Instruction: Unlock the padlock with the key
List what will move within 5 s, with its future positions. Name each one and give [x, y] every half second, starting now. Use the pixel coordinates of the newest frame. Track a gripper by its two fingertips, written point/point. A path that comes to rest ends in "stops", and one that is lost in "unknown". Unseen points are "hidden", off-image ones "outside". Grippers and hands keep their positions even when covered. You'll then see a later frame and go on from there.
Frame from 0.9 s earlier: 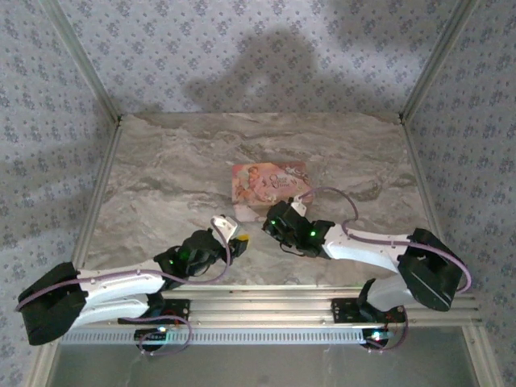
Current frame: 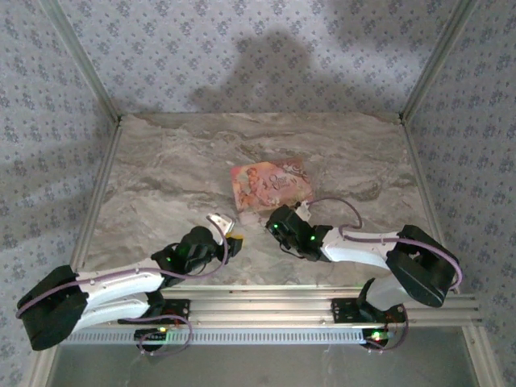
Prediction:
small blue padlock with key: hidden hidden hidden hidden [292, 219] hidden [208, 219] stops
robot's left gripper: [233, 231]/[242, 236] [232, 229]/[241, 234] [230, 228]/[239, 233] [220, 228]/[234, 236] [179, 212]/[207, 213] [147, 215]/[177, 208] [146, 217]/[176, 210] [150, 207]/[181, 203] [148, 177]/[178, 176] [138, 197]/[166, 192] [148, 192]/[175, 190]
robot's right gripper: [272, 222]/[273, 223] [278, 218]/[279, 219] [286, 215]/[286, 216] [296, 214]/[297, 215] [272, 237]/[273, 237] [197, 224]/[198, 224] [198, 215]/[209, 215] [210, 184]/[231, 178] [346, 185]/[378, 190] [365, 202]/[394, 212] [354, 193]/[382, 198]

